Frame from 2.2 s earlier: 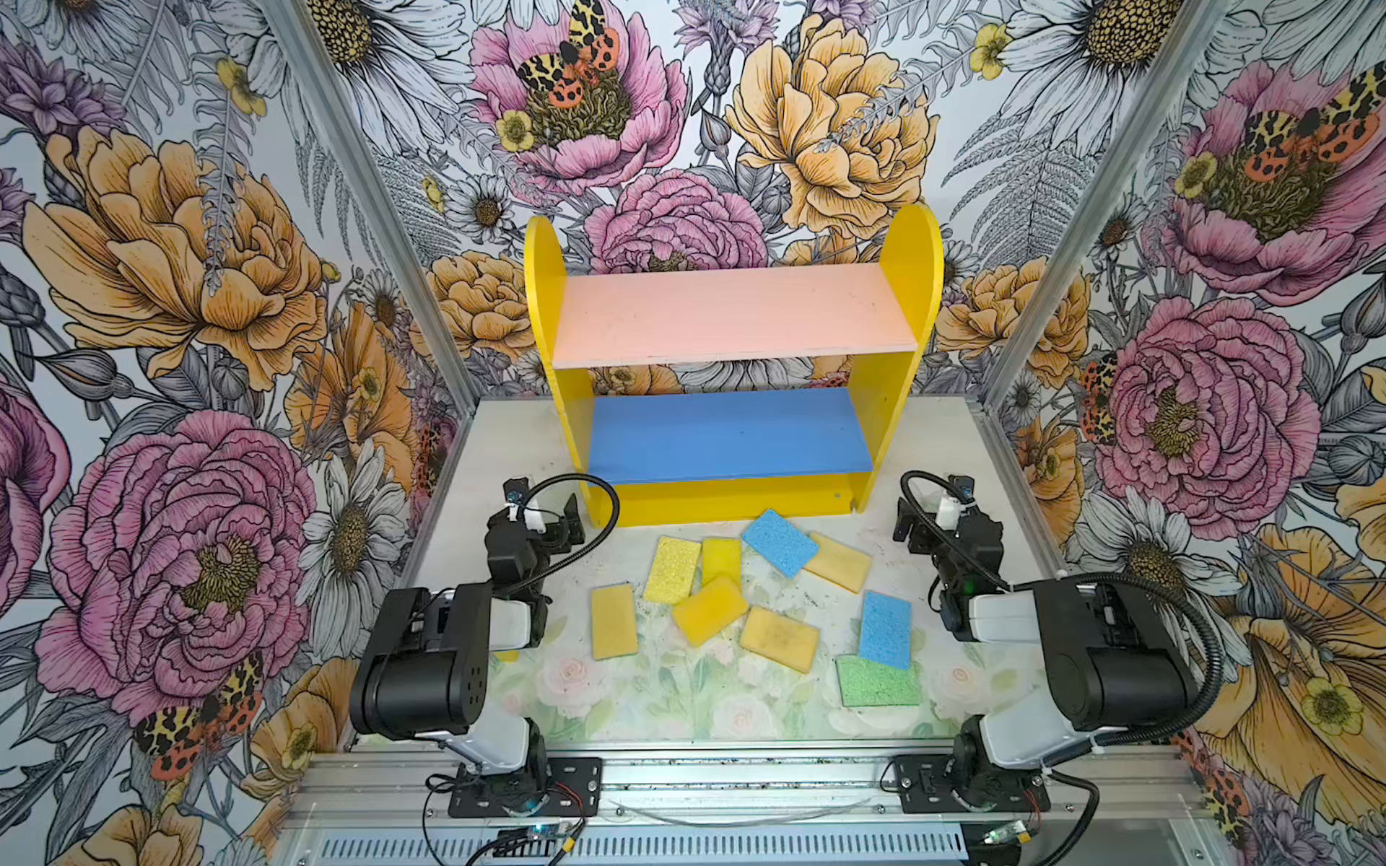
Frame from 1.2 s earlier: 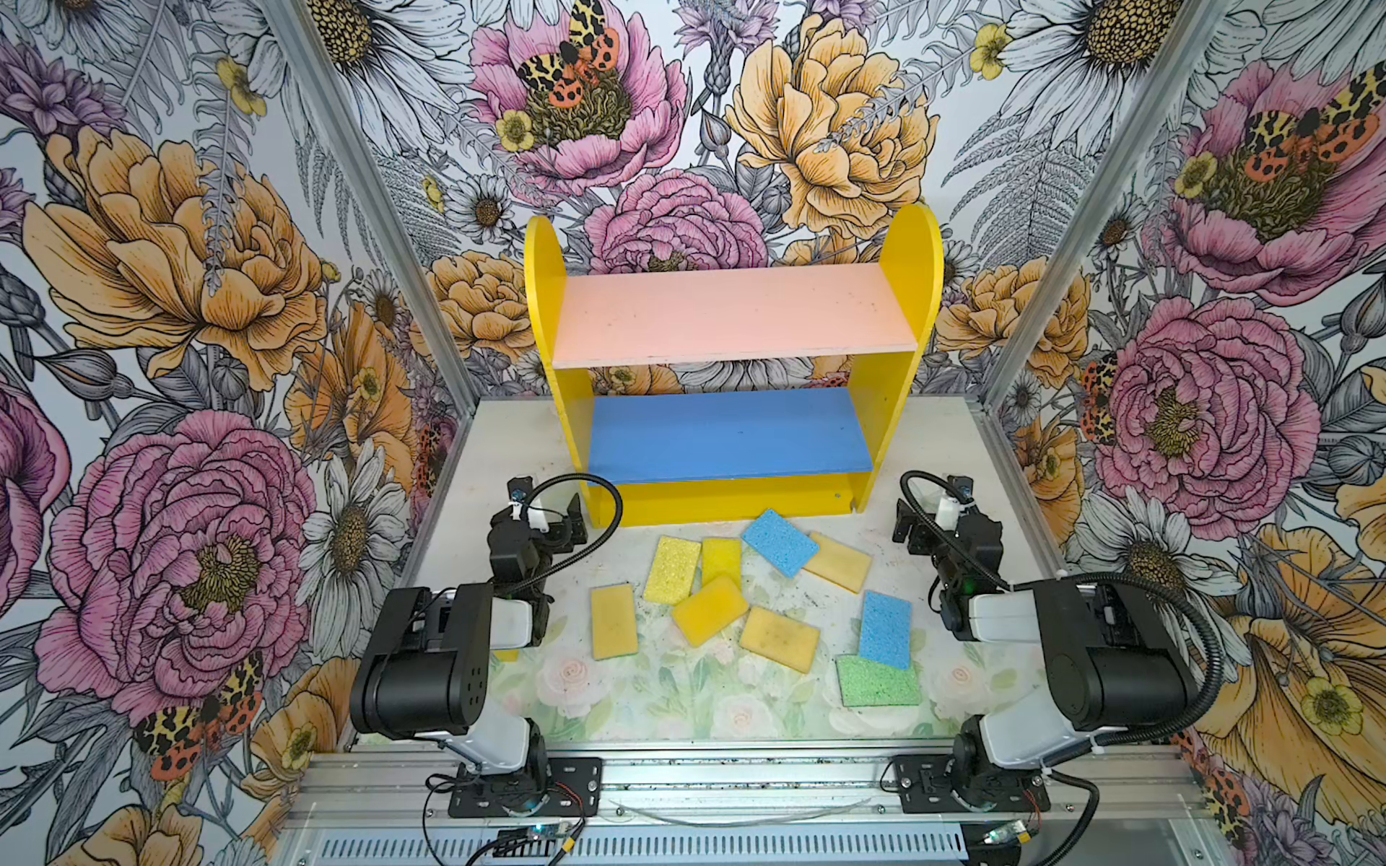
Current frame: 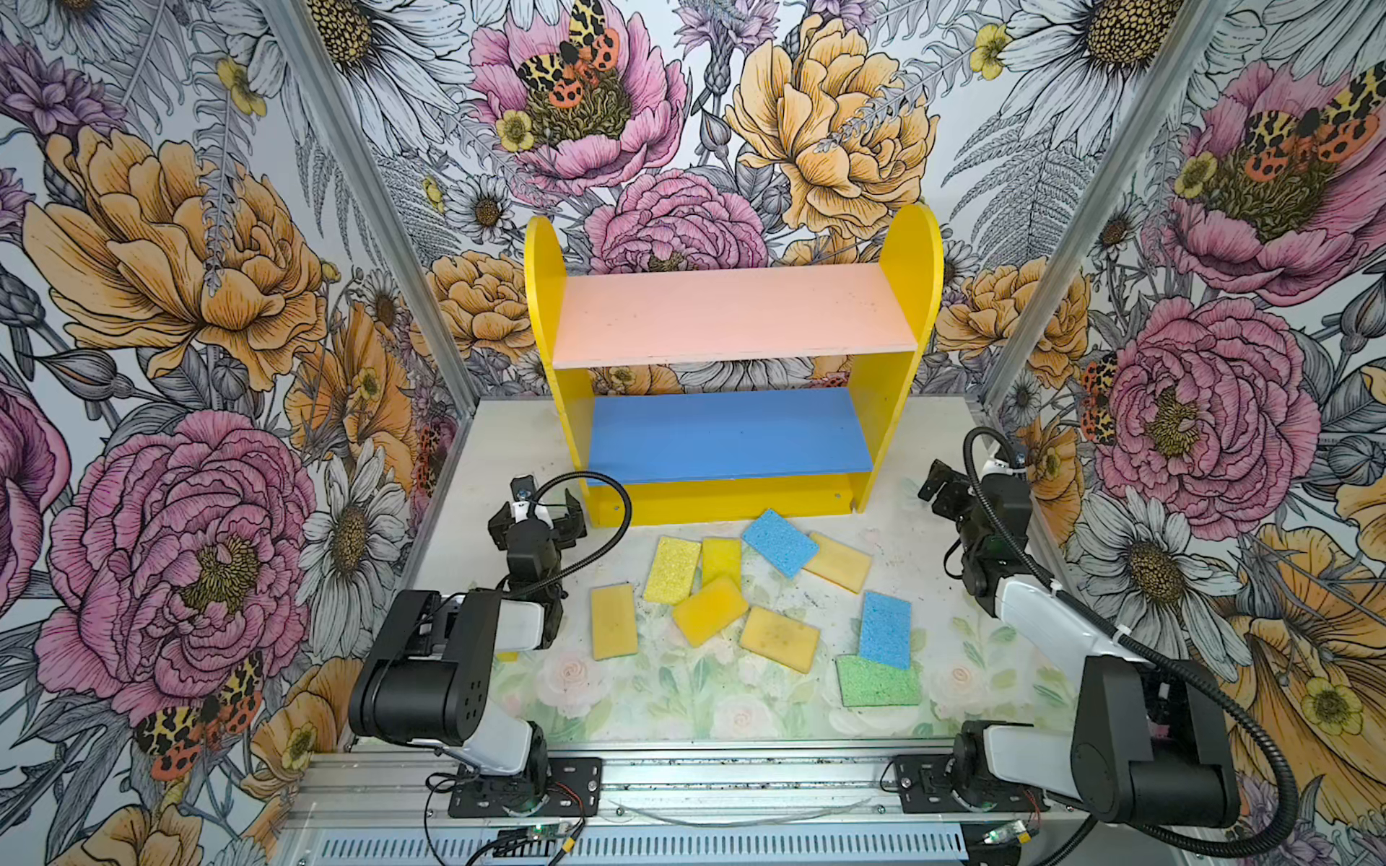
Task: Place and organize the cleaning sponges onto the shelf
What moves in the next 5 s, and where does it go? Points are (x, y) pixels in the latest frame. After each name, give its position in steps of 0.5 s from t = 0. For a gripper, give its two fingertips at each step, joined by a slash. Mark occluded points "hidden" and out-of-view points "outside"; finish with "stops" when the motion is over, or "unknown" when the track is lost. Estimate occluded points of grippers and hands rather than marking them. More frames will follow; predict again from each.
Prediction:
robot's left gripper: (511, 503)/(567, 491) (488, 457)/(549, 439) (554, 493)/(610, 476) (600, 549)/(647, 529) (627, 577)/(665, 558) (625, 575)/(662, 560) (635, 582)/(672, 566) (665, 587)/(704, 571) (671, 580)/(709, 564) (662, 571)/(697, 553) (658, 574)/(692, 556)
robot's right gripper: (938, 463)/(990, 485) (913, 456)/(961, 475) (893, 474)/(937, 493) (882, 493)/(919, 517) (815, 527)/(854, 543) (743, 515)/(786, 525) (751, 551)/(797, 552) (771, 544)/(811, 543) (783, 537)/(821, 535) (787, 550)/(813, 547) (802, 540)/(804, 540)

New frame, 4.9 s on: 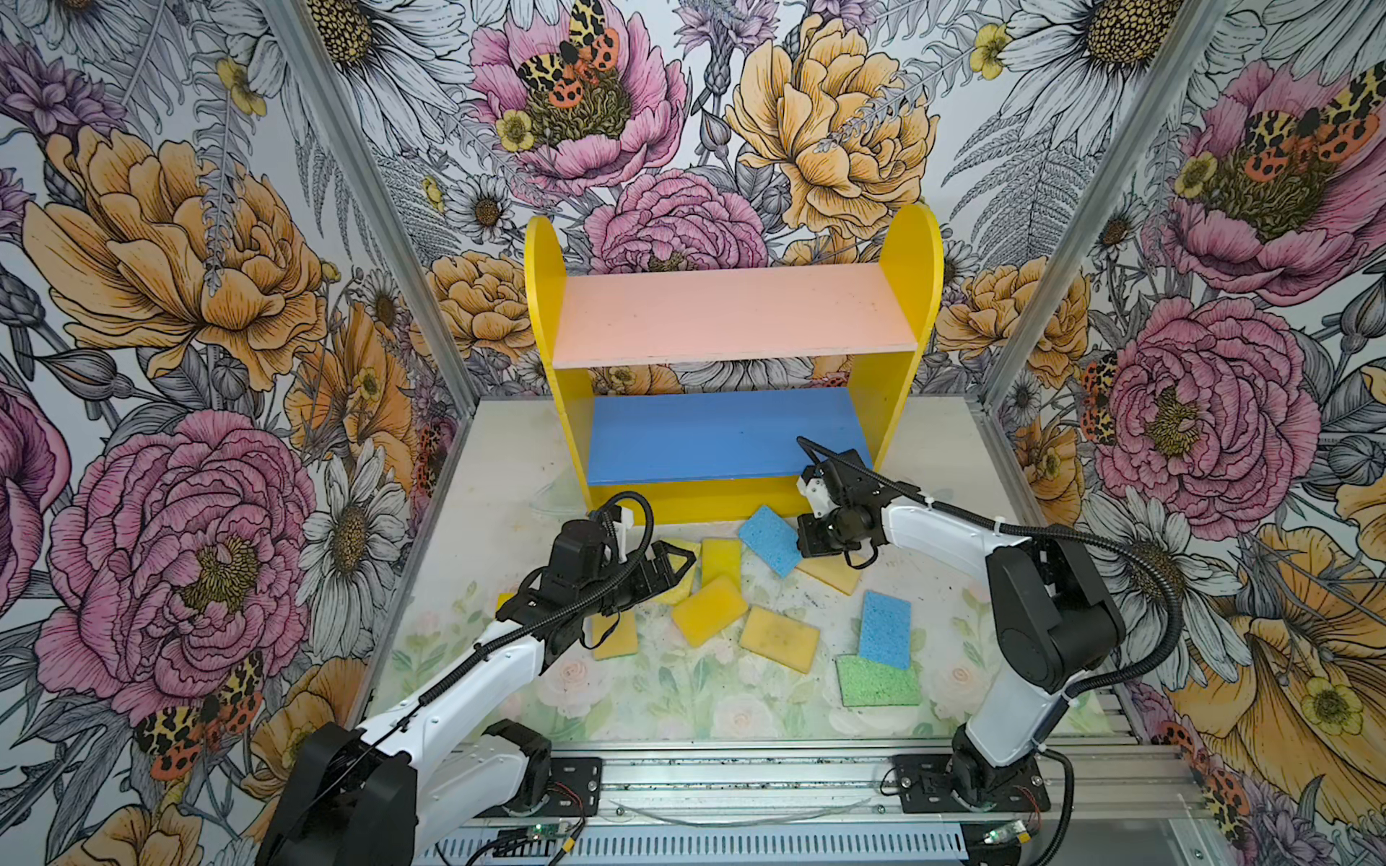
blue sponge: (773, 541) (744, 533) (697, 517) (662, 513) (644, 494) (647, 487) (643, 466) (632, 362) (593, 318) stops
robot's left gripper: (658, 575)/(693, 557) (671, 559)/(699, 542) (673, 539)/(689, 529) (652, 509)/(652, 509) (637, 494)/(637, 494) (635, 480)/(635, 480) (626, 480)/(631, 471) (585, 500)/(606, 486) (569, 516)/(604, 501) (549, 515)/(592, 497) (549, 516)/(592, 497)
robot's right gripper: (800, 545)/(802, 545) (796, 527)/(797, 527) (730, 532)/(730, 532) (693, 535)/(701, 537) (686, 505)/(700, 509) (677, 510)/(686, 512) (674, 507)/(675, 507) (655, 397)/(656, 397) (609, 350)/(610, 350) (611, 351)/(611, 351) (603, 334)/(617, 339)

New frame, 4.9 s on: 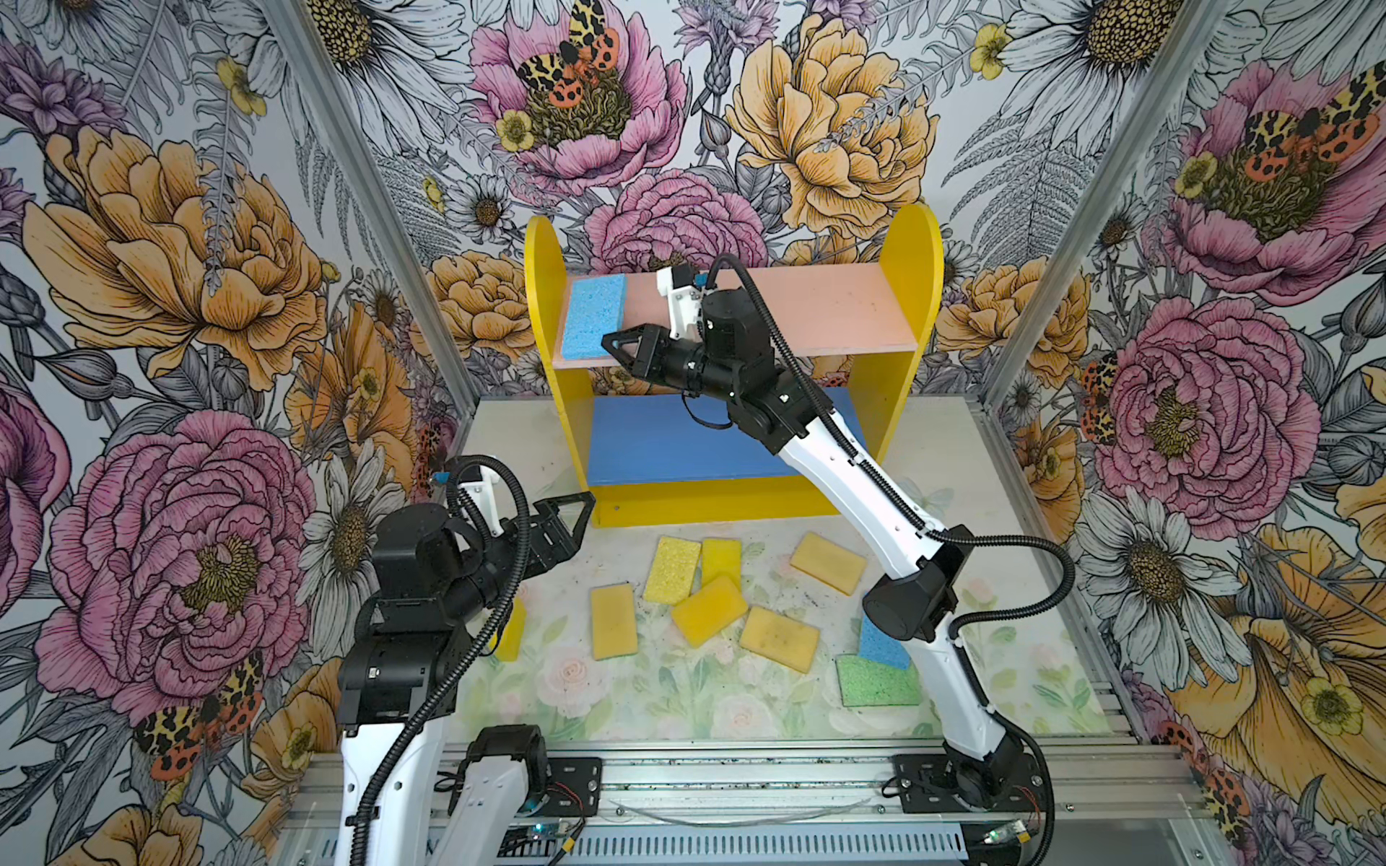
robot's left gripper: (549, 517)/(592, 497) (549, 516)/(592, 497) (548, 510)/(591, 490) (625, 396)/(672, 385) (687, 299)/(736, 286) (672, 295)/(722, 282) (652, 292)/(702, 278) (704, 292)/(755, 291) (681, 483)/(732, 494) (652, 569)/(695, 558) (650, 563)/(691, 550)
robot's right gripper: (605, 338)/(614, 341) (607, 328)/(631, 337) (628, 334)/(658, 343) (714, 419)/(746, 421) (738, 461)/(769, 463) (745, 465)/(775, 467) (744, 466)/(774, 467) (756, 468)/(786, 470) (820, 539)/(851, 548) (883, 605)/(911, 623) (890, 628)/(913, 642)

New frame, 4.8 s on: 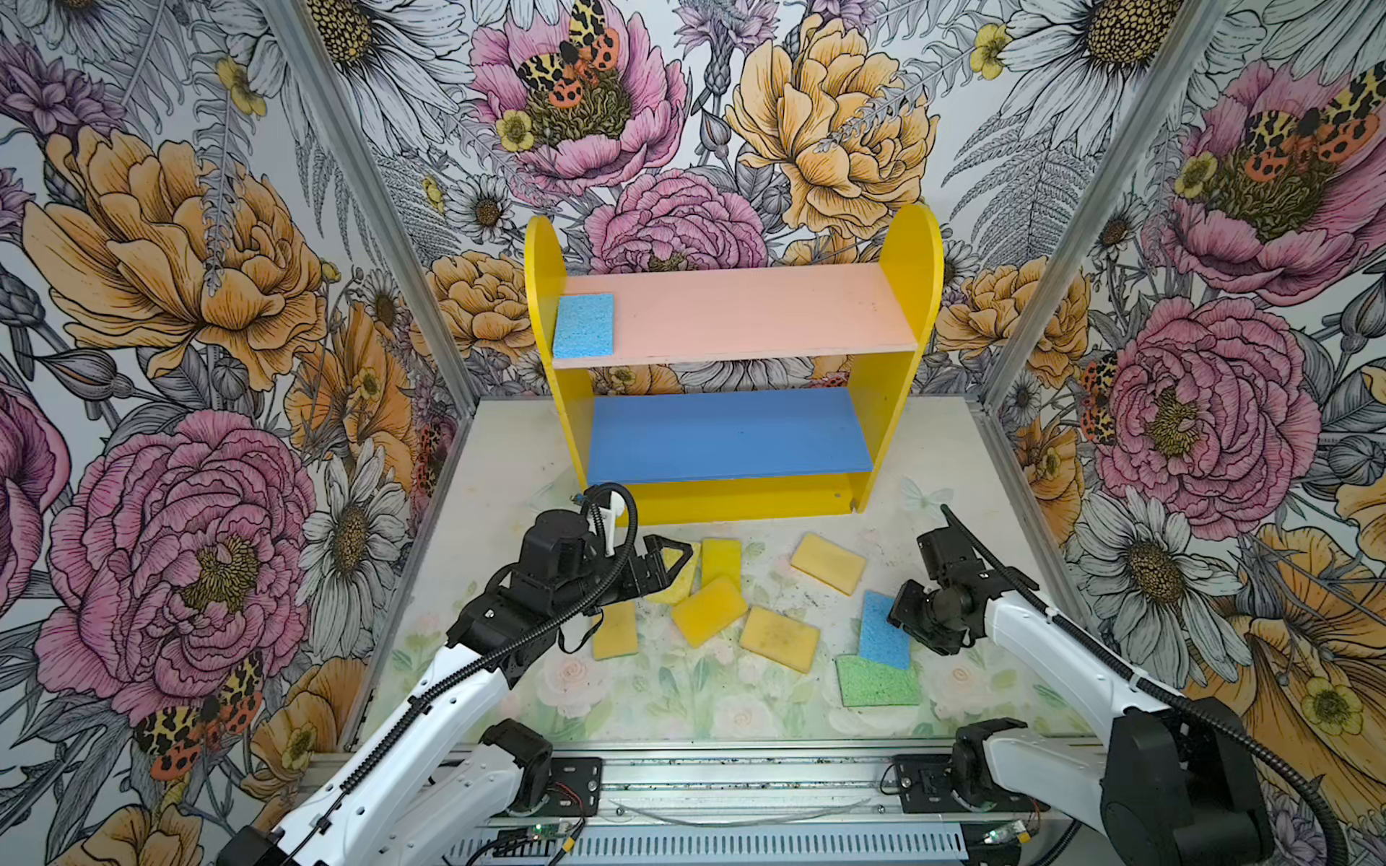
blue sponge: (886, 630) (888, 632) (825, 559) (749, 542) (685, 525) (668, 509) (655, 500) (647, 497) (643, 493) (643, 489) (652, 418)
robot's left gripper: (649, 563)/(690, 550) (652, 566)/(691, 551) (680, 555)/(714, 539) (681, 536)/(701, 522) (662, 510)/(662, 510) (641, 489)/(641, 489) (638, 485)/(638, 485) (626, 481)/(626, 481) (624, 476)/(624, 476) (624, 476)/(624, 475) (578, 484)/(596, 470)
robot's right gripper: (889, 619)/(916, 636) (898, 633)/(903, 636) (837, 554)/(838, 554) (720, 513)/(720, 513) (695, 515)/(707, 515) (686, 521)/(705, 520) (684, 518)/(697, 517) (677, 516)/(686, 515) (674, 519)/(686, 518) (678, 516)/(679, 516) (684, 446)/(684, 446)

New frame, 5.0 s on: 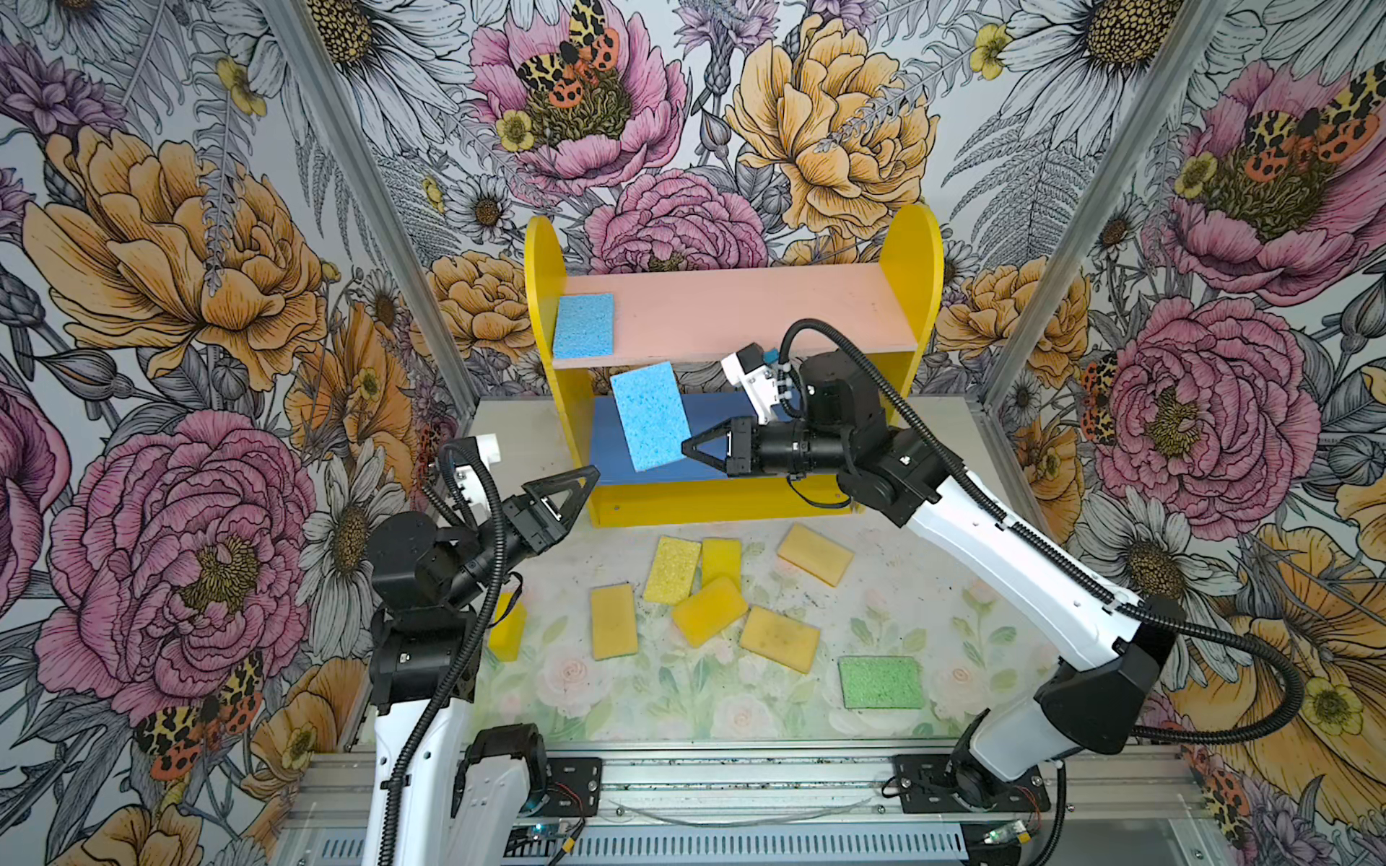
blue sponge: (652, 418) (652, 346) (651, 304) (650, 312) (650, 318) hidden hidden (650, 318) stops
robot's left gripper: (579, 484)/(596, 470) (564, 527)/(596, 504) (564, 531)/(599, 509) (564, 530)/(599, 508) (611, 489)/(648, 481) (712, 278)/(756, 268) (747, 274)/(788, 263) (722, 265)/(762, 251) (707, 262)/(750, 249) (702, 261)/(744, 248) (728, 233)/(760, 221)
robot's right gripper: (684, 446)/(684, 446) (671, 333)/(672, 333) (668, 332)/(668, 332) (661, 327)/(677, 337) (708, 375)/(733, 384) (763, 472)/(789, 477) (765, 483)/(790, 488) (784, 479)/(809, 486) stops

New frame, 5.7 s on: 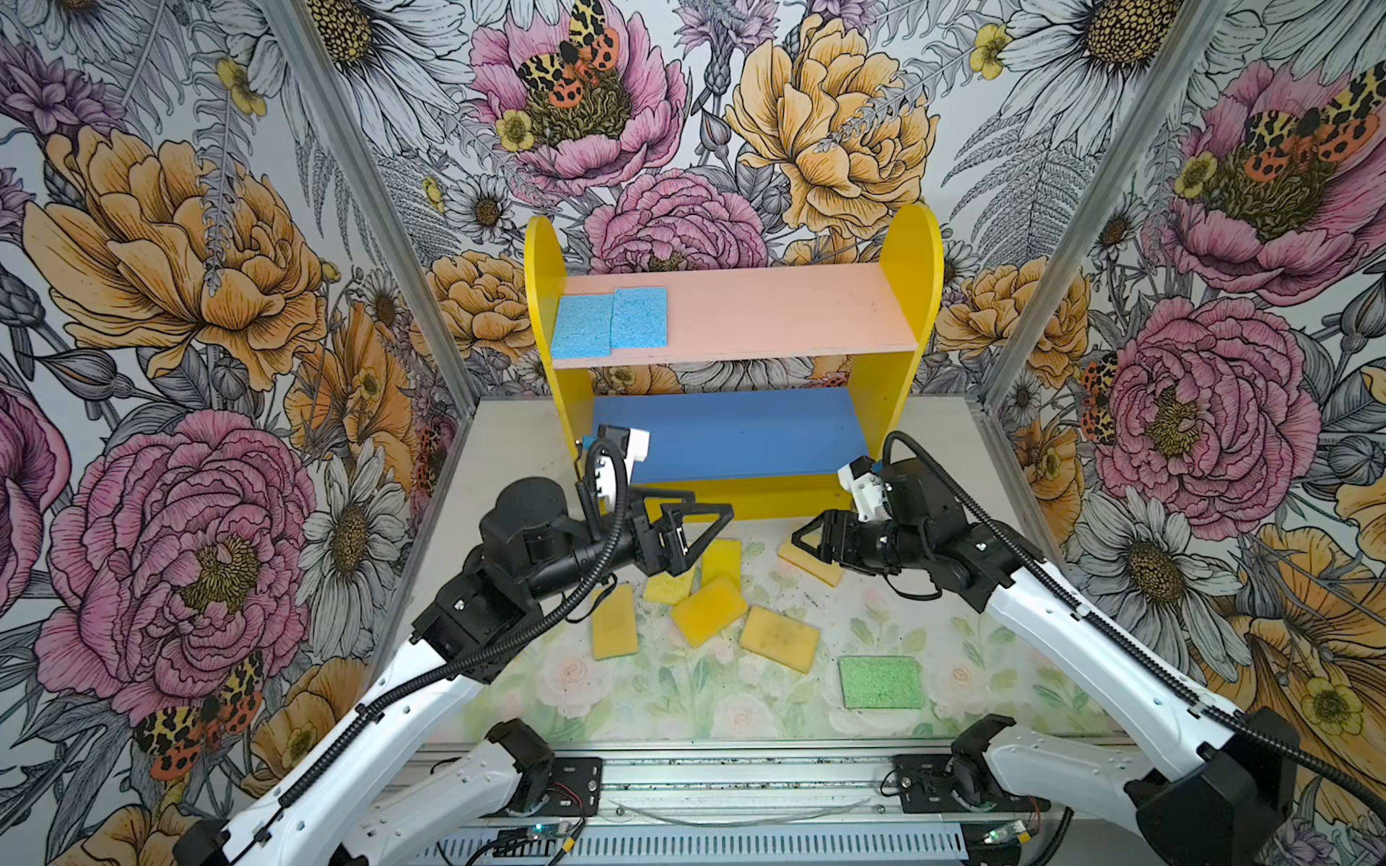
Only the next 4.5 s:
golden yellow sponge: (708, 611) (708, 611) (707, 611) (704, 609) (696, 602) (688, 595) (687, 588) (695, 576) (678, 578) (671, 563)
robot's left gripper: (695, 497)/(732, 510) (638, 584)/(682, 573) (618, 579)/(659, 561) (618, 580)/(658, 563) (620, 581)/(658, 563) (627, 584)/(662, 567) (634, 587)/(665, 572) (652, 572)/(678, 559) (670, 568)/(687, 562) (671, 547)/(674, 544)
robot's right gripper: (794, 539)/(819, 547) (738, 581)/(768, 595) (707, 618)/(733, 634) (702, 621)/(720, 636) (710, 620)/(712, 622) (702, 607)/(702, 607) (693, 602)/(693, 602) (704, 588)/(705, 588) (692, 590)/(692, 590) (691, 572)/(709, 569)

